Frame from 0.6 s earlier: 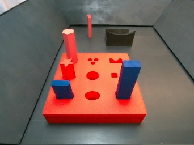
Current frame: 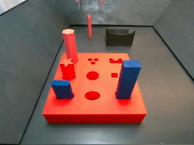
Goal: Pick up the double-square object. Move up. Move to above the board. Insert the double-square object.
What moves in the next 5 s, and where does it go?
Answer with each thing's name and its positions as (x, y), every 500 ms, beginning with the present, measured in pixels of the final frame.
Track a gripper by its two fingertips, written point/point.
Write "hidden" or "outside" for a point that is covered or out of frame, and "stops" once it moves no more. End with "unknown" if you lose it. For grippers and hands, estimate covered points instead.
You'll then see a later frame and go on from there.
red double-square peg: (89, 26) (90, 26) (90, 26) (89, 27) (89, 22) (88, 13) (87, 4) (87, 0) hidden hidden hidden
gripper: (100, 8)/(82, 9) (100, 20)/(83, 21) (95, 23)/(87, 24) (95, 24)/(87, 24) (93, 22)/(86, 22) (93, 11)/(85, 11) outside outside outside outside outside

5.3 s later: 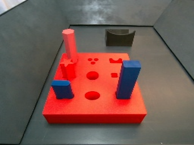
red double-square peg: hidden (99, 0) (99, 4) (107, 14) (113, 23) (115, 32) (121, 37) (125, 42) (127, 46) (124, 53) (123, 60)
gripper: outside outside outside (118, 2)/outside (128, 17)/(113, 13) (123, 30)/(113, 24) (128, 33)/(122, 27) (135, 39)/(131, 33) (131, 44)/(128, 38) (125, 58)/(123, 51) (127, 60)/(125, 53)

